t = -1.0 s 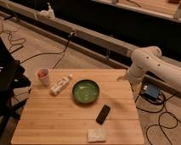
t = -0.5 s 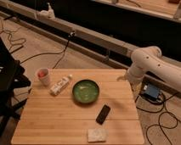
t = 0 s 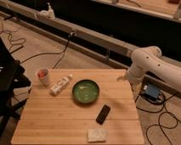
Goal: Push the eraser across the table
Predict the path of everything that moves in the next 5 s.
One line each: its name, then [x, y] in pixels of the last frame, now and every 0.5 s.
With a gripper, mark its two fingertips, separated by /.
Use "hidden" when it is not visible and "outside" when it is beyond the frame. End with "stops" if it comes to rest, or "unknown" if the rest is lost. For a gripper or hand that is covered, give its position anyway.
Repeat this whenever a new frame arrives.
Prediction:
black eraser: [103, 115] [103, 115] [103, 115] [103, 115] [103, 115] [103, 115] [103, 115] [103, 115] [103, 115] [102, 115] [99, 116]
robot's right gripper: [121, 82]/[138, 96] [121, 82]/[138, 96] [124, 85]/[135, 94] [129, 88]/[130, 90] [128, 95]/[129, 96] [125, 107]/[126, 107] [124, 107]/[126, 108] [120, 110]/[121, 110] [117, 113]/[118, 113] [114, 114]/[115, 114] [107, 113]/[108, 113]

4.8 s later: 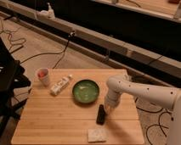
black eraser: [102, 115] [95, 118] [90, 121] [88, 121] [88, 121] [87, 121] [80, 121] [73, 122] [65, 122] [54, 125] [44, 127]
robot's right gripper: [110, 112]/[111, 113] [103, 114]/[104, 115] [92, 117]/[93, 117] [90, 115]/[91, 115] [90, 115]/[91, 116] [96, 117]/[97, 118] [95, 120]/[96, 121] [83, 124]/[84, 124] [74, 122]/[75, 122] [63, 124]/[65, 124] [50, 126]/[51, 126]

